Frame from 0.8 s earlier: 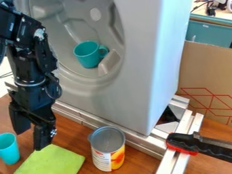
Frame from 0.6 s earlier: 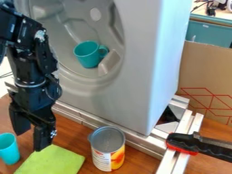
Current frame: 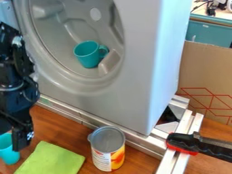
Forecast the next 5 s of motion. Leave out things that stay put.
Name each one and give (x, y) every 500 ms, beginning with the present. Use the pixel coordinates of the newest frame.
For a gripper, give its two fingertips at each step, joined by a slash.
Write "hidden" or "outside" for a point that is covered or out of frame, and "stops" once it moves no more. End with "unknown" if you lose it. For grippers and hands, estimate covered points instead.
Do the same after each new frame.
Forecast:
teal plastic cup without handle: (8, 149) (8, 149) (8, 149) (8, 150) (9, 152) (15, 137) (66, 140) hidden hidden hidden hidden
black robot gripper: (3, 132)/(20, 149) (5, 142)/(21, 158) (7, 144)/(22, 162) (8, 149)/(20, 164) (9, 154)/(13, 159) (16, 136)/(21, 142) (68, 140)/(73, 145) outside outside outside outside

